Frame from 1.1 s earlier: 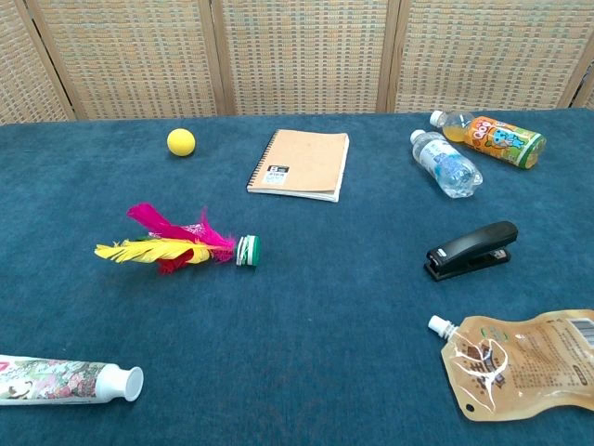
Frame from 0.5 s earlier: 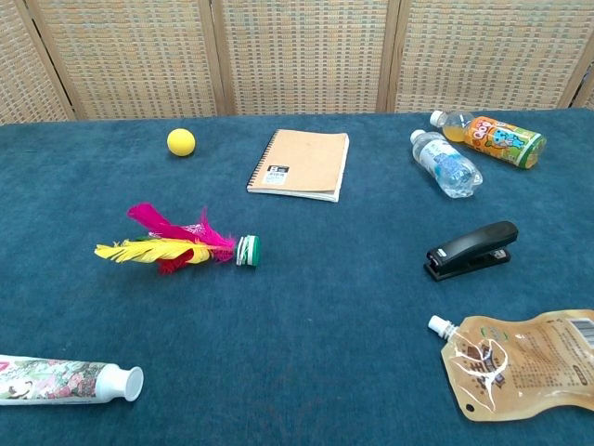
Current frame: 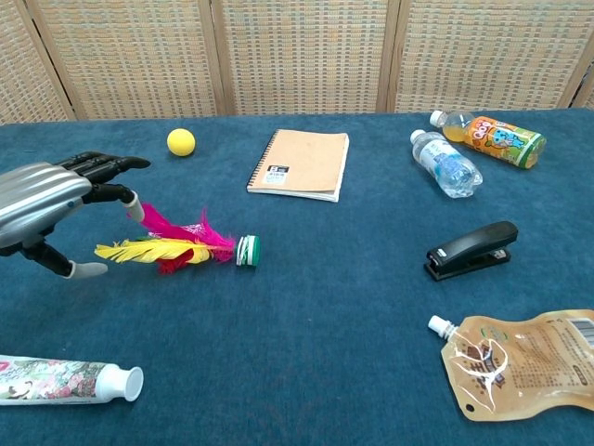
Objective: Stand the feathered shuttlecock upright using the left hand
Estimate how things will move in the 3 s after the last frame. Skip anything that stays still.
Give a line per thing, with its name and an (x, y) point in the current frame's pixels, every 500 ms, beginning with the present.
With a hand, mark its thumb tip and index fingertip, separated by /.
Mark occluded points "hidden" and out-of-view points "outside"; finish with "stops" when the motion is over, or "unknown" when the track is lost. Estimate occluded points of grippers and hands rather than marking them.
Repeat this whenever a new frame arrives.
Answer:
colorful feathered shuttlecock: (182, 243) (182, 244) (181, 237) (161, 209) (125, 174) (132, 193) (149, 193)
left robot hand: (105, 269)/(140, 218) (132, 264)/(152, 235) (138, 246)/(145, 234) (123, 206)/(127, 196) (98, 164)/(106, 152) (101, 191)/(124, 151) (77, 183)/(133, 67)

